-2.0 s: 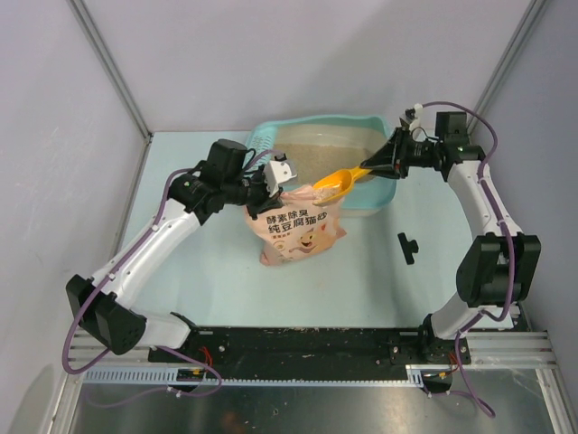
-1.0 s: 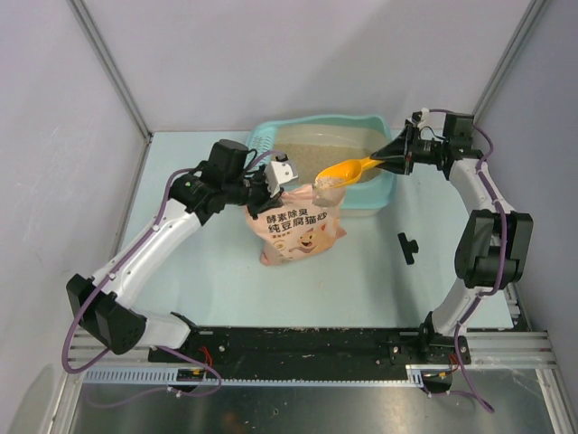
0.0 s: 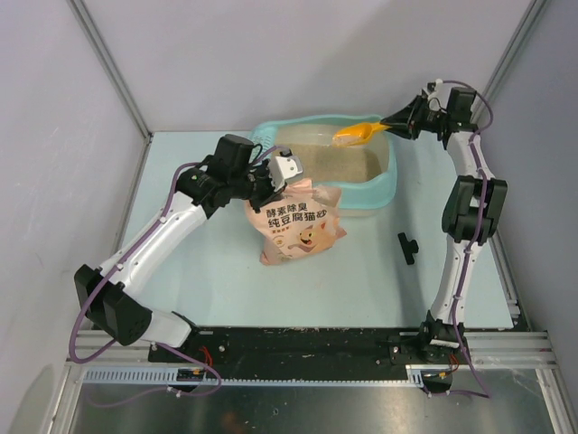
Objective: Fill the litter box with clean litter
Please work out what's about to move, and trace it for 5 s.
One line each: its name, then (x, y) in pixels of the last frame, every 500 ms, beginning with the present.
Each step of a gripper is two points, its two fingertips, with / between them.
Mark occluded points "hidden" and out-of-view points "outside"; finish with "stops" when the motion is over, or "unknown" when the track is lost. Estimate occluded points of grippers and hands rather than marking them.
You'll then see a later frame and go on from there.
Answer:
yellow plastic scoop: (359, 134) (359, 132) (359, 130) (354, 144) (340, 177) (325, 196) hidden hidden hidden hidden (333, 197)
pink cat litter bag: (296, 222) (296, 223) (296, 225) (295, 225) (295, 226) (294, 229) (296, 233) (296, 234) (292, 236) (294, 233) (296, 231)
robot's left gripper: (282, 197)/(282, 197) (281, 201)/(281, 201) (279, 204)/(279, 204) (280, 204)/(280, 204) (280, 204)/(280, 204) (280, 209)/(280, 209) (284, 215)/(284, 215) (292, 216)/(292, 216) (291, 215)/(291, 215) (285, 214)/(285, 214) (288, 209)/(288, 209)
robot's right gripper: (381, 123)/(382, 127) (352, 113)/(356, 115) (339, 132)/(344, 130) (369, 122)/(374, 117) (354, 170)/(357, 166) (324, 185)/(329, 181) (325, 210)/(331, 209) (316, 217)/(321, 216) (311, 214)/(315, 215) (341, 193)/(343, 196) (342, 186)/(344, 189)

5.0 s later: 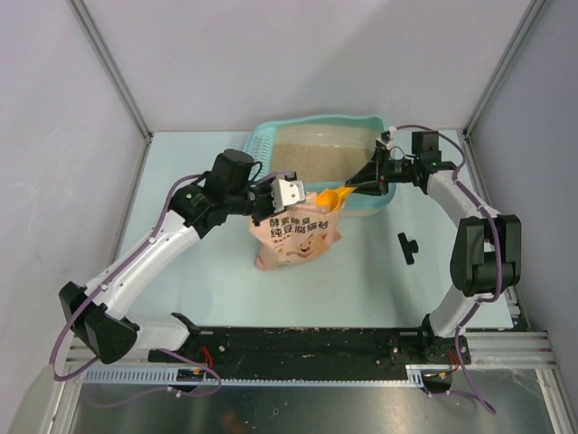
yellow plastic scoop: (333, 197) (336, 196) (340, 191) (345, 188) (347, 186) (351, 178) (356, 162) (371, 144) (378, 149) (374, 152) (343, 140)
robot's left gripper: (289, 208)/(289, 208) (289, 204)/(289, 204) (291, 202)/(291, 202) (292, 198)/(292, 198) (291, 197)/(291, 197) (290, 197)/(290, 197) (291, 195)/(291, 195) (290, 193)/(290, 193) (291, 194)/(291, 194) (290, 197)/(290, 197) (289, 198)/(289, 198)
robot's right gripper: (345, 185)/(346, 189) (355, 182)/(355, 186) (359, 177)/(359, 181) (363, 172)/(364, 176) (369, 170)/(370, 174) (375, 165)/(375, 170) (379, 153)/(379, 158) (396, 132)/(395, 136) (401, 137)/(402, 140) (392, 139)/(395, 141) (354, 128)/(357, 130)

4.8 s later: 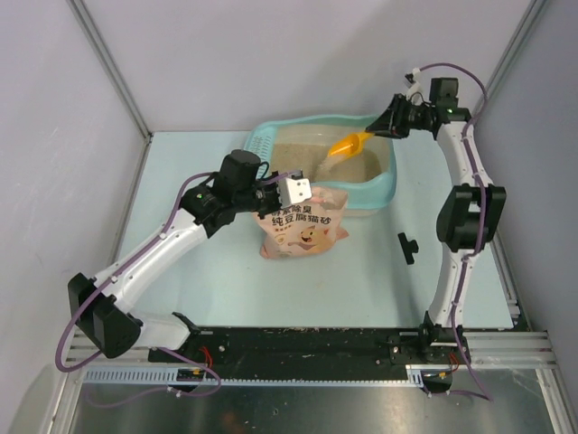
yellow plastic scoop: (350, 144) (327, 132) (364, 108) (350, 176) (336, 196) (327, 206) (318, 215) (309, 224) (323, 214) (338, 204) (341, 198)
pink cat litter bag: (302, 223) (302, 223) (302, 223) (302, 223) (302, 225) (299, 230) (295, 235) (292, 239) (293, 237) (293, 235) (296, 233)
robot's left gripper: (289, 198)/(289, 198) (289, 198)/(289, 198) (290, 199)/(290, 199) (289, 199)/(289, 199) (290, 202)/(290, 202) (294, 218)/(294, 218) (297, 225)/(297, 225) (291, 224)/(291, 224) (285, 225)/(285, 225) (290, 215)/(290, 215) (292, 211)/(292, 211)
robot's right gripper: (366, 132)/(369, 133) (339, 119)/(343, 119) (380, 95)/(385, 93) (365, 158)/(368, 156) (340, 182)/(344, 179) (334, 212)/(340, 211) (319, 222)/(324, 222) (314, 214)/(316, 216) (336, 195)/(338, 198) (356, 188)/(357, 192) (361, 183)/(362, 187)

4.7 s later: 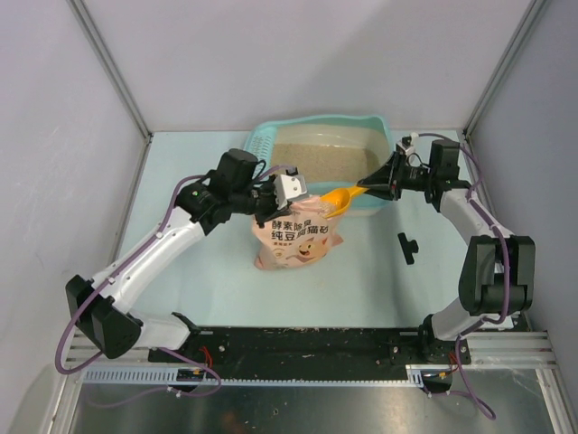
yellow plastic scoop: (340, 200) (343, 197) (346, 194) (348, 192) (348, 188) (353, 169) (356, 140) (343, 140) (345, 141) (345, 162) (333, 188)
robot's left gripper: (292, 212)/(292, 212) (292, 210)/(292, 210) (291, 208)/(291, 208) (290, 207)/(290, 207) (291, 207)/(291, 207) (292, 202)/(292, 202) (293, 198)/(293, 198) (282, 201)/(282, 201) stops
robot's right gripper: (358, 184)/(359, 188) (364, 181)/(365, 185) (370, 178)/(371, 182) (371, 176)/(372, 180) (374, 173)/(374, 177) (378, 159)/(379, 164) (380, 120)/(383, 123) (337, 130)/(342, 129) (358, 124)/(364, 119) (354, 153)/(358, 150) (333, 178)/(337, 175)

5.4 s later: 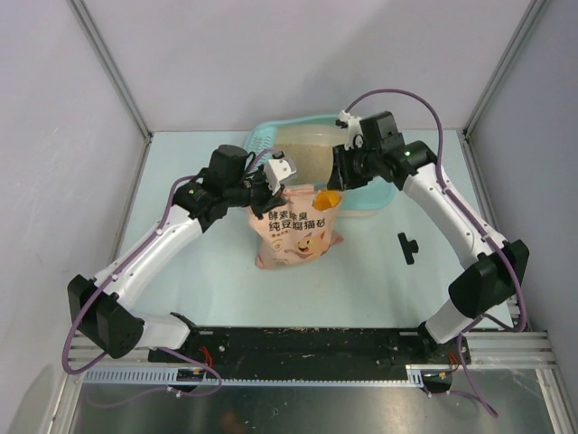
yellow plastic scoop: (328, 198) hidden hidden hidden (326, 207) (329, 205) (332, 203) (337, 201) (346, 198) (350, 196) (353, 189)
robot's left gripper: (287, 202)/(287, 202) (295, 211)/(295, 211) (297, 216)/(297, 216) (294, 213)/(294, 213) stops
robot's right gripper: (330, 187)/(335, 185) (326, 217)/(332, 215) (312, 226)/(317, 225) (308, 215)/(311, 217) (340, 192)/(341, 195) (356, 188)/(357, 191) (348, 189)/(350, 193) (348, 186)/(349, 190) (366, 183)/(366, 187) (372, 180)/(372, 185) (377, 174)/(377, 178)

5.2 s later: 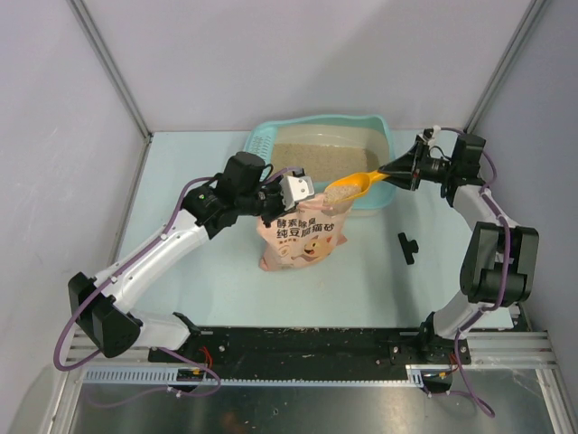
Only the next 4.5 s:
yellow plastic scoop: (354, 186) (357, 161) (364, 153) (373, 153) (382, 153) (373, 150) (354, 170) (337, 200) (331, 212) hidden
robot's right gripper: (379, 170)/(378, 175) (381, 154)/(380, 159) (387, 125)/(387, 129) (397, 129)/(399, 132) (406, 133)/(410, 134) (365, 152)/(370, 147) (360, 171)/(364, 166) (339, 190)/(343, 185) (335, 195)/(341, 193) (329, 210)/(335, 208)

